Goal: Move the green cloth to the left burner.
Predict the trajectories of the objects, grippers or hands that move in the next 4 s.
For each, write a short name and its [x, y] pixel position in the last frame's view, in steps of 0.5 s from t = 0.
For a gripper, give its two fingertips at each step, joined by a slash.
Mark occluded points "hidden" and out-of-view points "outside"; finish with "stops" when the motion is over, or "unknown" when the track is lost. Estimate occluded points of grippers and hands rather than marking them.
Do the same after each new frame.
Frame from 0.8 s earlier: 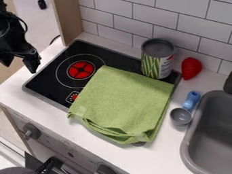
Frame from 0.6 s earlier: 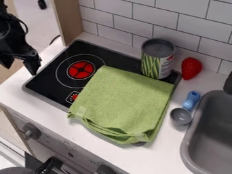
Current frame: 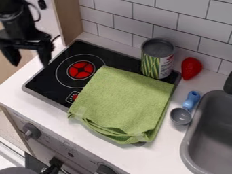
green cloth: [121, 104] [121, 104] [121, 104] [121, 104] [121, 104] [104, 94] [87, 83] [75, 82] [70, 85]
black robot gripper: [16, 66]/[46, 66] [52, 69]/[84, 70] [71, 79]/[94, 80] [89, 90]/[104, 91] [108, 100]/[113, 101] [92, 90]/[97, 90] [75, 80]/[81, 80] [55, 75]/[71, 76] [45, 69]/[73, 70]

